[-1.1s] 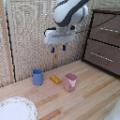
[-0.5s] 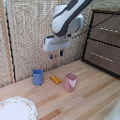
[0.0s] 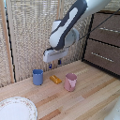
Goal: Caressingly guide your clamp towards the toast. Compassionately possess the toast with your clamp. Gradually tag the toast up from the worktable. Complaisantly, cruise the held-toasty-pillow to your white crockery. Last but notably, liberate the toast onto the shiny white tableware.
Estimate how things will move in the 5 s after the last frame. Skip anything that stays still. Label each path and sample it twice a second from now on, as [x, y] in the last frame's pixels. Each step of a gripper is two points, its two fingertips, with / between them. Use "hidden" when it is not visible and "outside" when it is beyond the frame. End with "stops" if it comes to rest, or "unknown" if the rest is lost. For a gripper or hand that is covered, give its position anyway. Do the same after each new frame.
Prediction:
golden-brown toast: [56, 79] [56, 79] [56, 79] [56, 79] [56, 77] [55, 69] [53, 60] [45, 61] [33, 68] [25, 85] [18, 102]
gripper: [59, 64]/[51, 67] [60, 71]/[52, 74] [60, 76]/[52, 79] [60, 79]/[53, 82] [59, 78]/[54, 80] [61, 66]/[55, 68] [58, 57]/[52, 58] [49, 57]/[43, 59] [37, 66]/[29, 68] [25, 82]/[15, 85] [21, 103]/[10, 107]

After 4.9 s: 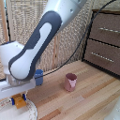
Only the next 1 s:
golden-brown toast: [19, 101] [16, 107] [14, 113]
gripper: [21, 100]/[11, 104] [16, 112]/[4, 117] [19, 104]/[5, 109]

